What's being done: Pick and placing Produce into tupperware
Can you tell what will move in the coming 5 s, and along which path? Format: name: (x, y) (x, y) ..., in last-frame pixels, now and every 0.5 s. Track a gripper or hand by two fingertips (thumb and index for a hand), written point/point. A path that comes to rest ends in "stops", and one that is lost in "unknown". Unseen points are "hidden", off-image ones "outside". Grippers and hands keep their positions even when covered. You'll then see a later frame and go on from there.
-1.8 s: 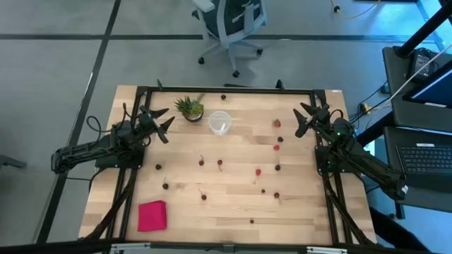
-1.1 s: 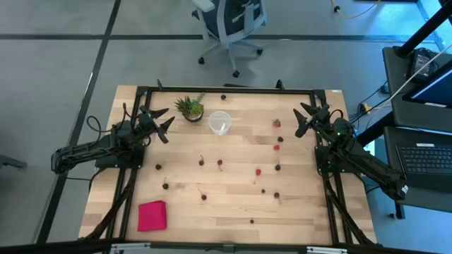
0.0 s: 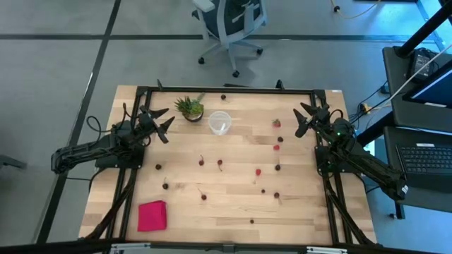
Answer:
robot's right gripper: (294, 109)/(300, 104) (294, 109)/(300, 104) (294, 109)/(300, 104) (294, 108)/(301, 103) (292, 114)/(295, 106) (275, 121)/(278, 112) (267, 121)/(272, 115) (277, 125)/(283, 120) (276, 125)/(282, 119) (274, 129)/(279, 123) (273, 125)/(277, 121)

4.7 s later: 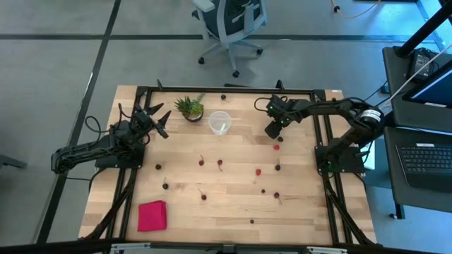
human hand: outside outside outside outside outside outside outside outside outside (253, 243)/(255, 231) (249, 233)/(252, 221)
robot's right gripper: (275, 128)/(279, 124) (261, 118)/(265, 114) (225, 115)/(227, 109) (220, 123)/(221, 117) (218, 125)/(220, 119) (218, 125)/(220, 119) (218, 125)/(220, 118) (218, 125)/(220, 118) (218, 126)/(221, 116) (219, 98)/(221, 86) (225, 85)/(226, 75)

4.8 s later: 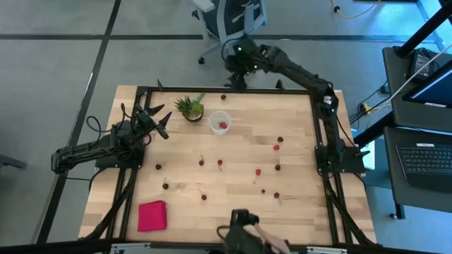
human hand: (253, 238)/(256, 225) (244, 226)/(247, 214) (240, 225)/(243, 214) (240, 224)/(243, 213) (240, 225)/(243, 214) (240, 225)/(243, 214) (240, 226)/(244, 214) (240, 226)/(244, 215) (240, 226)/(244, 216) (244, 232)/(248, 223) (249, 238)/(253, 229)
robot's right gripper: (228, 81)/(229, 69) (225, 96)/(225, 86) (224, 99)/(223, 90) (223, 100)/(222, 90) (223, 101)/(223, 92) (223, 104)/(223, 95) (223, 104)/(222, 95) (223, 106)/(222, 99) (223, 103)/(223, 100) (227, 98)/(227, 94) (220, 103)/(220, 98)

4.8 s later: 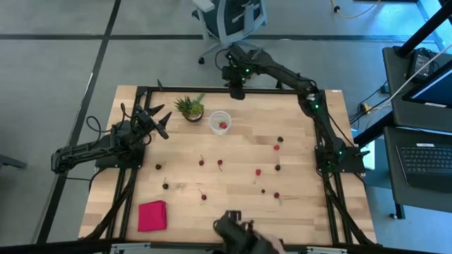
robot's right gripper: (228, 91)/(228, 87) (215, 118)/(214, 114) (218, 126)/(217, 122) (220, 124)/(219, 118) (224, 124)/(222, 119) (248, 133)/(248, 130) (255, 131)/(255, 129) (256, 150)/(256, 146) (256, 165)/(256, 155) (258, 172)/(258, 160) (257, 176)/(258, 165)

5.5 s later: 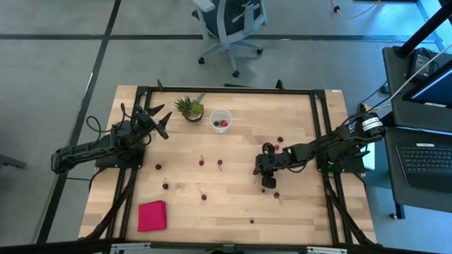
red raspberry: (256, 172) (239, 150) (230, 137) (221, 125) stops
robot's left gripper: (165, 105)/(172, 112) (165, 105)/(172, 112) (165, 105)/(172, 112) (165, 105)/(172, 112) (165, 105)/(172, 112) (166, 106)/(172, 113) (179, 122)/(181, 131) (195, 139)/(195, 149) (206, 155)/(205, 164) stops
robot's right gripper: (256, 173)/(256, 168) (238, 151)/(238, 146) (225, 121)/(226, 116) (219, 120)/(220, 115) (221, 121)/(222, 115) (220, 122)/(221, 113) (234, 133)/(234, 125) (240, 131)/(240, 123) (243, 134)/(243, 126) stops

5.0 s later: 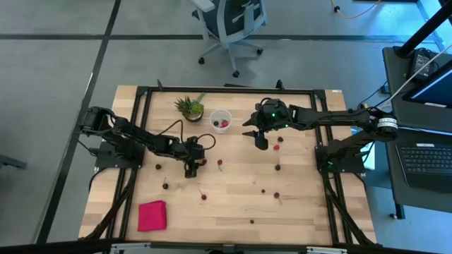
dark red cherry: (204, 161) (204, 161) (204, 161) (204, 161) hidden hidden hidden hidden hidden (222, 122) (222, 122)
robot's left gripper: (205, 157)/(205, 165) (207, 158)/(207, 166) (208, 159)/(208, 166) (207, 161)/(207, 164) (207, 161)/(207, 163) (223, 133)/(223, 135) (225, 118)/(225, 120) (224, 121)/(224, 123) (225, 120)/(226, 122) (225, 119)/(226, 124) (221, 138)/(220, 144)

